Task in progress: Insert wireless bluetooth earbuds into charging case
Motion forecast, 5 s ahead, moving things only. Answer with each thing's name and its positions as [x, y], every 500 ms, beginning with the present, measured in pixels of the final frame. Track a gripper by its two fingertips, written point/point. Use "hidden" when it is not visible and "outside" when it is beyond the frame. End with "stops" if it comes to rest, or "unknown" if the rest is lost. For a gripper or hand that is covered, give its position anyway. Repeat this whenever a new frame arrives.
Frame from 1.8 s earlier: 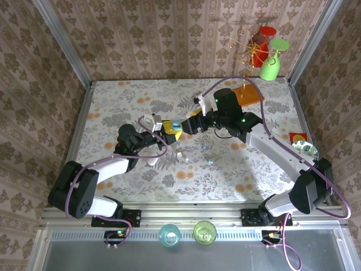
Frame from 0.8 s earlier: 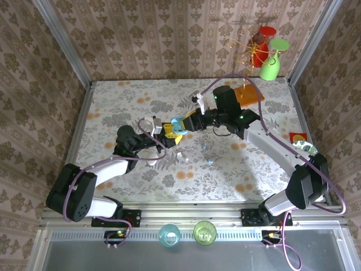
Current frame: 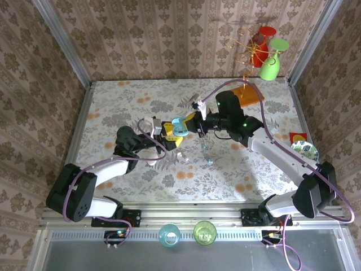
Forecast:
blue earbud charging case: [180, 126] [180, 125] [180, 125] [179, 124] [178, 123] [177, 122] [176, 124] [172, 123] [169, 121] [158, 116] [157, 116]
left gripper: [175, 124]/[183, 137] [174, 123]/[183, 136] [174, 123]/[183, 135] [174, 122]/[182, 133] [174, 121]/[181, 131] [174, 121]/[180, 130] [173, 122]/[180, 132] [169, 121]/[176, 130] [166, 120]/[174, 129] [155, 116]/[164, 125] [154, 116]/[163, 125]
right gripper: [182, 121]/[187, 124] [183, 120]/[187, 123] [183, 120]/[187, 123] [186, 120]/[193, 118] [189, 121]/[200, 113] [193, 125]/[206, 115] [204, 145]/[208, 142] [201, 150]/[206, 148] [204, 161]/[210, 159] [204, 165]/[212, 162] [205, 166]/[212, 163]

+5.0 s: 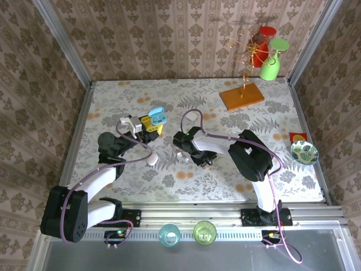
blue earbud charging case: [157, 116] [157, 116] [157, 116] [159, 117] [165, 121] [171, 123] [175, 125] [175, 124] [175, 124] [175, 124] [173, 123]
blue earbud: hidden hidden hidden [208, 152] [201, 143] [192, 133] [181, 124] [179, 126] [179, 127] [179, 127] [176, 125]
left gripper: [154, 116]/[163, 125] [154, 116]/[163, 125] [154, 116]/[163, 125] [156, 117]/[165, 126] [161, 119]/[170, 129] [167, 122]/[174, 132] [171, 123]/[178, 133] [171, 123]/[179, 132] [171, 123]/[179, 132] [171, 123]/[179, 132] [169, 121]/[176, 130]
right gripper: [205, 166]/[212, 163] [207, 165]/[210, 163] [207, 164]/[210, 162] [206, 151]/[210, 151] [200, 141]/[203, 142] [191, 130]/[193, 132] [180, 121]/[182, 124] [178, 123]/[180, 126] [179, 122]/[181, 126] [180, 121]/[183, 125] [200, 127]/[202, 129]

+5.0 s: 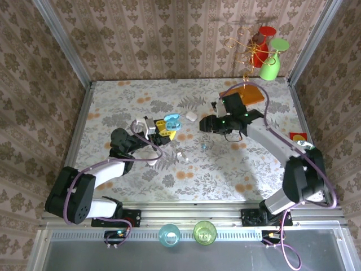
blue earbud charging case: [173, 123] [173, 123] [173, 123] [174, 124] [174, 124] [174, 124] [174, 124] [170, 121] [165, 117] [162, 114] [161, 114]
blue earbud: [176, 125] [176, 125] [177, 126] [177, 126] [177, 127] [178, 127] [178, 127] [173, 123] [169, 120] [166, 117] [165, 117]
blue earbud: [204, 147] [204, 147] hidden hidden hidden [202, 151] [199, 160] hidden hidden hidden hidden
left gripper: [169, 121]/[176, 130] [169, 121]/[176, 130] [170, 121]/[177, 131] [170, 122]/[177, 132] [170, 122]/[177, 132] [171, 123]/[178, 133] [171, 123]/[178, 133] [166, 119]/[173, 129] [161, 116]/[169, 125] [157, 113]/[166, 123] [157, 113]/[166, 123]
right gripper: [200, 127]/[202, 129] [197, 139]/[203, 141] [198, 144]/[204, 146] [199, 149]/[206, 150] [199, 151]/[205, 152] [196, 145]/[203, 148] [197, 153]/[202, 155] [195, 158]/[201, 158] [192, 162]/[199, 160] [191, 166]/[198, 163] [193, 166]/[198, 164]

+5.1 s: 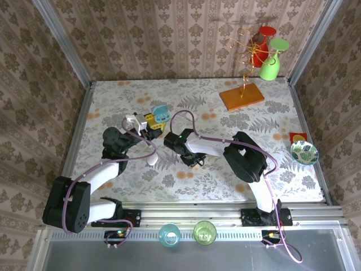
blue earbud charging case: [161, 114] [161, 114] [163, 115] [164, 116] [168, 117] [174, 119] stops
blue earbud: [165, 117] [165, 117] [167, 118] [168, 118] [172, 120] [177, 121] hidden hidden hidden hidden hidden
left gripper: [157, 113]/[166, 123] [157, 113]/[166, 123] [158, 114]/[167, 123] [160, 115]/[169, 124] [164, 116]/[173, 125] [170, 117]/[179, 126] stops
right gripper: [193, 167]/[199, 164] [193, 166]/[197, 164] [194, 154]/[197, 154] [194, 142]/[197, 143] [187, 128]/[189, 131] [174, 118]/[176, 121] [172, 119]/[174, 123] [171, 120]/[173, 123] [171, 120]/[173, 123] [171, 119]/[173, 123] [175, 116]/[178, 120]

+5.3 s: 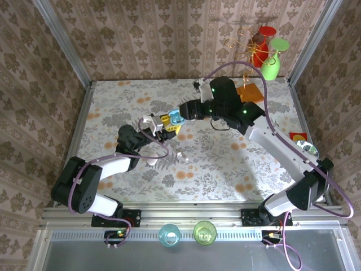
blue earbud charging case: [177, 117] [177, 119] [177, 118] [178, 116] [192, 117] [226, 122] [228, 125] stops
left gripper: [173, 116]/[181, 125] [173, 116]/[181, 125] [173, 115]/[180, 124] [172, 111]/[181, 122] [172, 114]/[183, 129] [171, 125]/[184, 146] [164, 130]/[172, 146] [153, 139]/[166, 154] [148, 151]/[161, 164] [149, 155]/[159, 165] [155, 152]/[161, 160]
right gripper: [180, 112]/[183, 116] [177, 111]/[182, 115] [181, 113]/[187, 120] [178, 112]/[182, 119] [191, 113]/[196, 120] [226, 119]/[230, 126] [230, 120]/[239, 130] [225, 123]/[237, 131] [222, 126]/[235, 132] [222, 126]/[235, 132] [216, 128]/[227, 134]

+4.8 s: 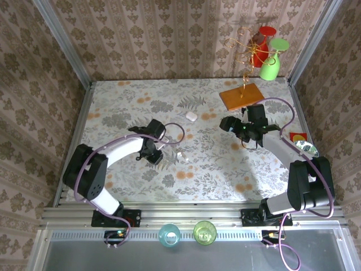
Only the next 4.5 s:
white oval charging case: hidden hidden hidden [186, 136] [188, 121] [186, 110] [183, 111] stops
left gripper: [150, 155]/[157, 163] [162, 147]/[168, 155] [173, 139]/[180, 147] [179, 130]/[187, 142] [175, 118]/[187, 136] [175, 109]/[186, 124] [178, 105]/[187, 117] stops
right gripper: [221, 126]/[234, 133] [208, 130]/[216, 136] [194, 133]/[198, 138] [187, 130]/[190, 136] [190, 116]/[193, 122] [191, 106]/[193, 113] [188, 107]/[190, 115] stops

